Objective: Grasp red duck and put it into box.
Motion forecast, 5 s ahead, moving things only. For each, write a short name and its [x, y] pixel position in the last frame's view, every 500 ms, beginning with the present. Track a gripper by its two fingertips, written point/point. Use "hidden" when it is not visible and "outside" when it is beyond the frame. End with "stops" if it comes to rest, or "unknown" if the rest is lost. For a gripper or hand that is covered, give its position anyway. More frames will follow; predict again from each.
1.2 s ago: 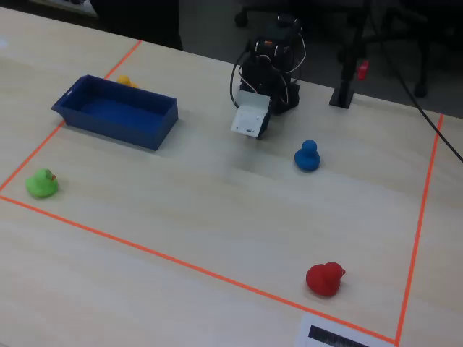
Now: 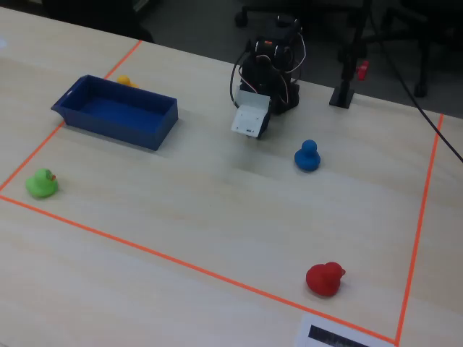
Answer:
gripper: [250, 138]/[253, 139] [250, 138]/[253, 139] [250, 138]/[255, 139] [244, 145]/[245, 145] [268, 182]/[280, 183] [292, 221]/[308, 219] [333, 239]/[357, 234] [311, 264]/[337, 261] [321, 276]/[347, 273] [326, 282]/[353, 278] [329, 283]/[344, 281]

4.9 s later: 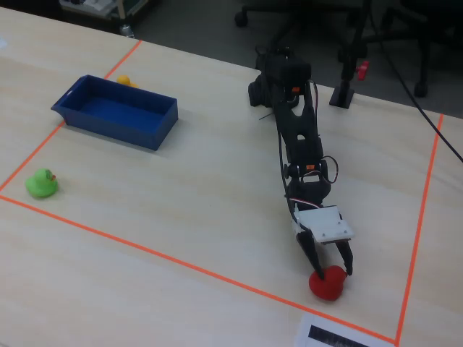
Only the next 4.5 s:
red duck: [328, 283] [282, 237] [198, 156] [106, 84] [122, 103] [138, 114] stops
gripper: [327, 284]/[347, 281] [322, 277]/[329, 276] [188, 147]/[194, 149] [102, 81]/[102, 84] [120, 105]/[120, 109] [108, 101]/[106, 108] [210, 70]/[210, 70] [249, 134]/[249, 134] [250, 137]/[250, 137] [251, 137]/[256, 138]

